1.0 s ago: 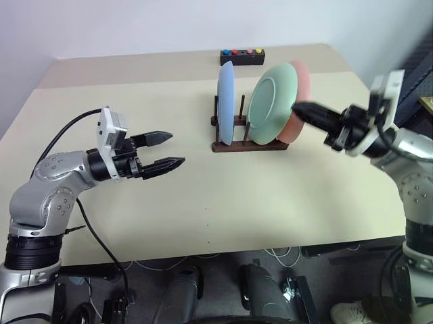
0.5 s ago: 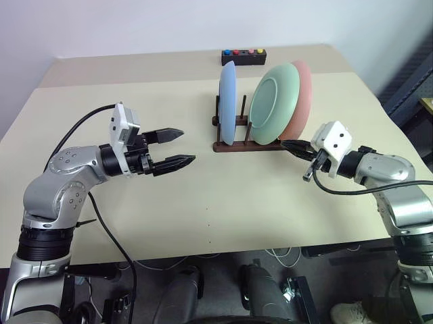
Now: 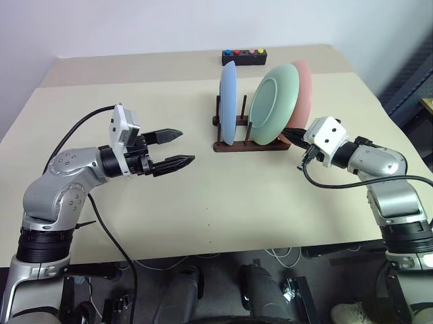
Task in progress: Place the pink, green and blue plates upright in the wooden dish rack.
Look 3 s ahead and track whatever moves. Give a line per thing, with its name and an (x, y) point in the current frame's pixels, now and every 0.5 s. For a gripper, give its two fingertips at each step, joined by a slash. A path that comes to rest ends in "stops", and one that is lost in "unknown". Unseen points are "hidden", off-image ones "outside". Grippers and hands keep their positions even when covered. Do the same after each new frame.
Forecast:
green plate: (274, 105) (267, 104) (260, 103) (257, 103) stops
left gripper: (183, 133)/(195, 157) (182, 134)/(194, 157) (182, 134)/(194, 158) (179, 133)/(192, 157) (174, 130)/(187, 153) (168, 126)/(182, 150) (162, 129)/(177, 152)
right gripper: (283, 129)/(281, 132) (281, 111)/(279, 114) (278, 93)/(276, 96) (289, 80)/(287, 87) (293, 105)/(292, 122) (297, 130)/(296, 157) (296, 142)/(296, 176)

